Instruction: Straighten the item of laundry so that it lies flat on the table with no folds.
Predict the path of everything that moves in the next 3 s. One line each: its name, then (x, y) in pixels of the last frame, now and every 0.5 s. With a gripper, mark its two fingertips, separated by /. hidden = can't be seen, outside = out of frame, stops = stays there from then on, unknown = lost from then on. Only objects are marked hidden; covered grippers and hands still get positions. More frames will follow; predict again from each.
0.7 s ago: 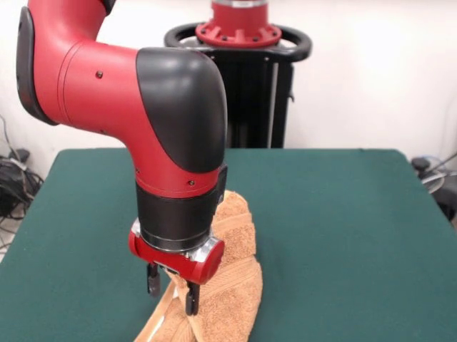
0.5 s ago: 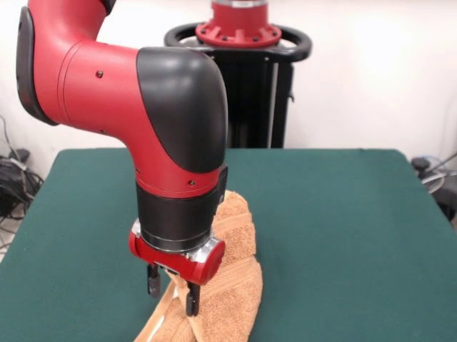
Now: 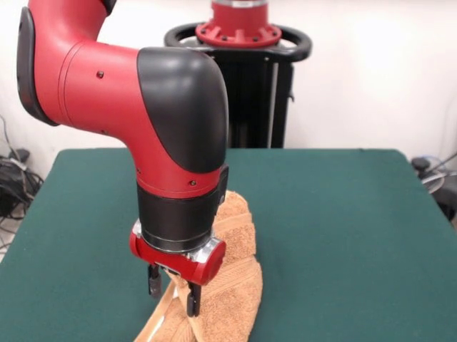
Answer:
gripper: (189, 311)/(163, 299) (190, 311)/(164, 300) (204, 310)/(178, 299) (215, 311)/(188, 301) (219, 311)/(193, 300) (217, 309)/(190, 298) (214, 304)/(186, 293)

